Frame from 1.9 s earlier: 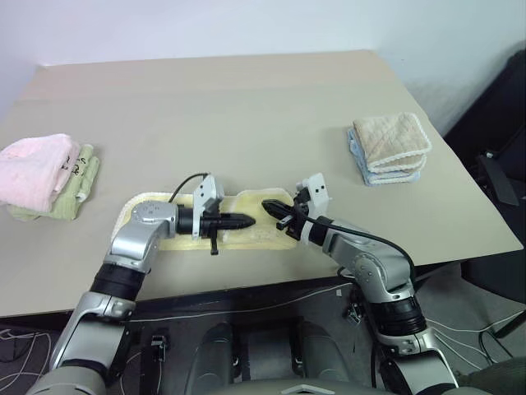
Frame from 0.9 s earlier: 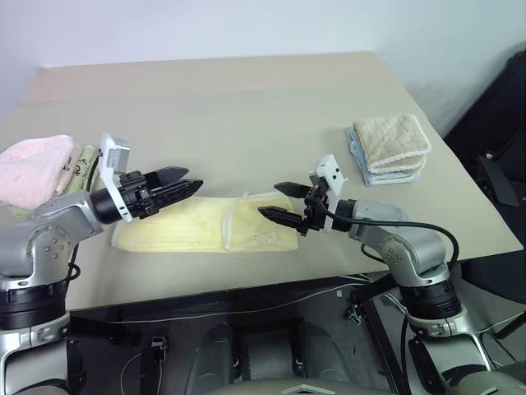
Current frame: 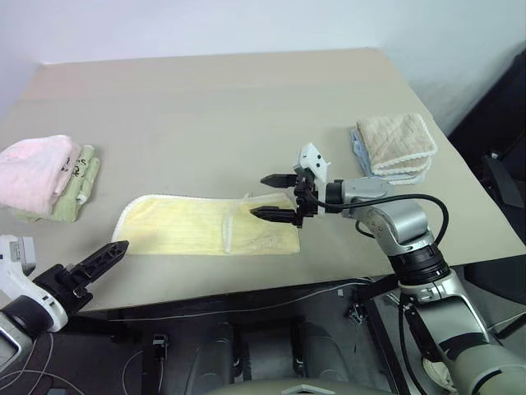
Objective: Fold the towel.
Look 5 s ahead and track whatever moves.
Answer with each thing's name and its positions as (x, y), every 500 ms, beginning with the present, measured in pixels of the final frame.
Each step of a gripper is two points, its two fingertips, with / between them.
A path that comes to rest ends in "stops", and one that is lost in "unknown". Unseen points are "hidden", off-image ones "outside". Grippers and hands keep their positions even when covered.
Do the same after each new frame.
yellow towel: (207, 226) (207, 228) (207, 228) (207, 228) (207, 227) (206, 221) (238, 221) (248, 217) (256, 221) stops
left gripper: (129, 241)/(123, 249) (127, 225)/(111, 248) (129, 235)/(112, 257) (125, 238)/(111, 259) (128, 233)/(124, 239) (132, 204)/(129, 210) (201, 216)/(198, 217) (249, 214)/(246, 213) (281, 228)/(278, 227) (272, 211)/(266, 206) (251, 195)/(242, 184)
right gripper: (249, 211)/(261, 181) (267, 220)/(273, 184) (273, 221)/(279, 186) (272, 222)/(281, 188) (273, 223)/(282, 189) (275, 224)/(284, 190) (287, 216)/(301, 184) (299, 214)/(316, 183) (302, 211)/(321, 182) (295, 203)/(309, 181) (285, 193)/(293, 181)

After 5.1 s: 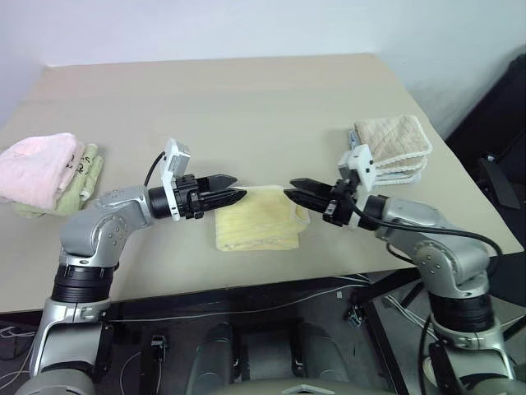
left gripper: (247, 192)/(238, 179) (243, 210)/(239, 205) (240, 229)/(238, 227) (232, 217)/(228, 211) (223, 212)/(216, 198) (222, 219)/(213, 204) (221, 221)/(212, 206) (220, 218)/(212, 204) stops
right gripper: (284, 191)/(289, 181) (263, 203)/(265, 200) (252, 217)/(256, 213) (272, 216)/(284, 204) (298, 205)/(312, 196) (279, 224)/(287, 225) (269, 228)/(275, 228) (271, 234)/(277, 234) (273, 240)/(280, 240) (276, 242)/(284, 242) (284, 227)/(292, 228)

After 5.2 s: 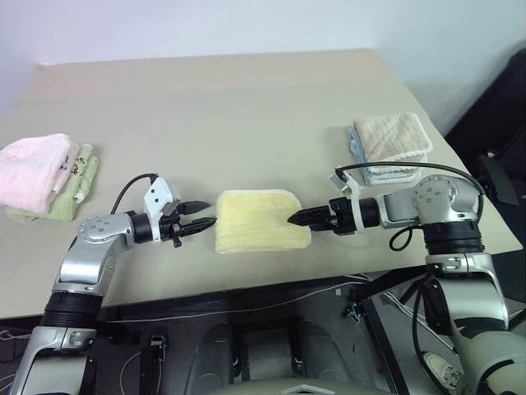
yellow towel: (262, 221) (253, 221) (248, 222) (247, 221) (290, 139) (360, 92) (391, 112) (399, 126) (398, 126) (393, 125) (392, 125)
left gripper: (217, 219)/(210, 204) (214, 219)/(207, 204) (193, 214)/(184, 200) (187, 213)/(178, 199) (199, 209)/(191, 196) (209, 207)/(201, 195) (211, 212)/(203, 200) (211, 215)/(203, 203) (216, 212)/(209, 200) (223, 204)/(216, 191) (227, 199)/(220, 185)
right gripper: (287, 221)/(296, 222) (272, 216)/(282, 218) (258, 220)/(267, 222) (255, 224)/(261, 224) (294, 143)/(298, 145) (359, 91)/(362, 98) (389, 117)/(389, 127) (394, 129)/(394, 148) (405, 119)/(404, 151) (397, 131)/(397, 157) (382, 156)/(355, 160)

